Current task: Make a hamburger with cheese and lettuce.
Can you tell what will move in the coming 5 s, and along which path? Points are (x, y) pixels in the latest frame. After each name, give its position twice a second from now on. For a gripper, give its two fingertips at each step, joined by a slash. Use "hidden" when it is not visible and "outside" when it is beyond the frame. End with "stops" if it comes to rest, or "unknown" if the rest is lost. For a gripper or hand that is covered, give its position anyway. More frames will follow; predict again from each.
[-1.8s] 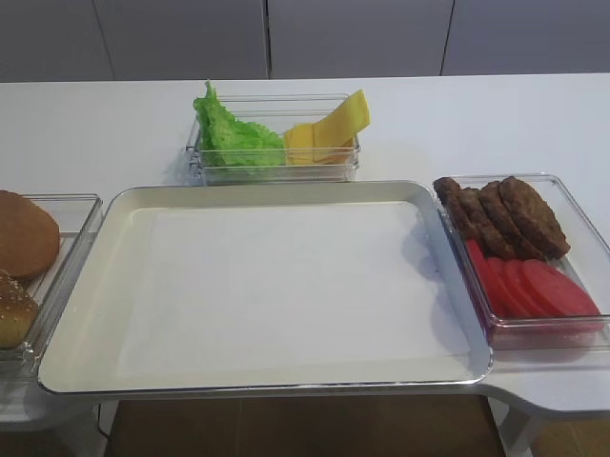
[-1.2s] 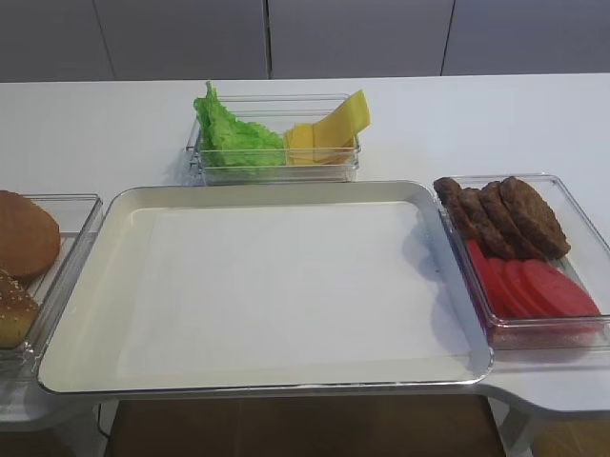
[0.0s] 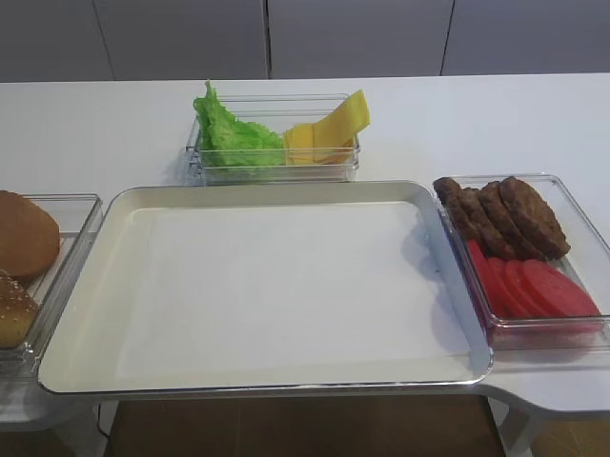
clear plastic bun container: (30, 280) (29, 279) (27, 278) (25, 277) (22, 276) (20, 275) (20, 275) (20, 275) (18, 274) stops

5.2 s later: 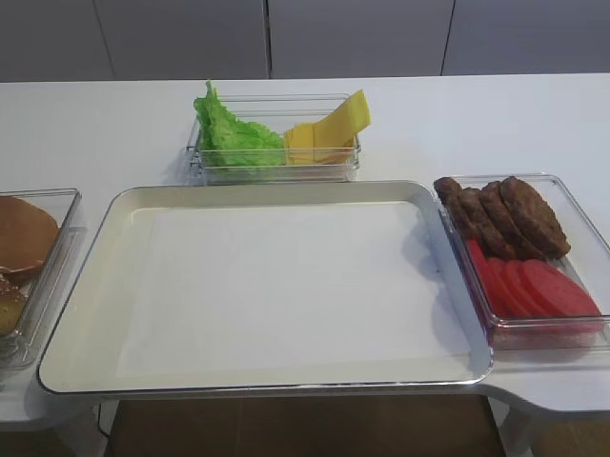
bottom bun half: (14, 234) (15, 231) hidden hidden hidden (270, 203) (270, 205) (272, 208) (275, 211) (278, 214) (281, 217)
robot's left gripper: outside outside outside (40, 138)/(49, 143) (205, 155)/(210, 165) (271, 191)/(271, 204) (273, 197)/(273, 209) (274, 197)/(274, 209) (280, 199)/(280, 211) (280, 206)/(281, 218) (284, 209)/(285, 221)

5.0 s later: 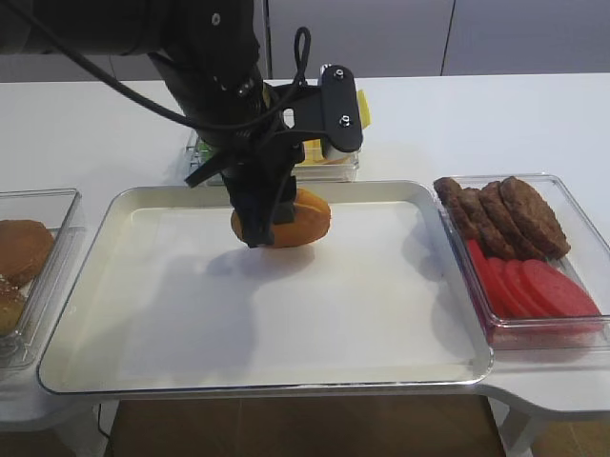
bottom bun half: (281, 217) (281, 228) (280, 239) (282, 262) stops
robot's left gripper: (284, 209)/(285, 221) (284, 216)/(285, 228) (281, 223)/(285, 255) (280, 244)/(290, 278) (248, 228)/(278, 252) (242, 228)/(279, 240) (153, 133)/(195, 139) (28, 125)/(77, 130) outside outside outside

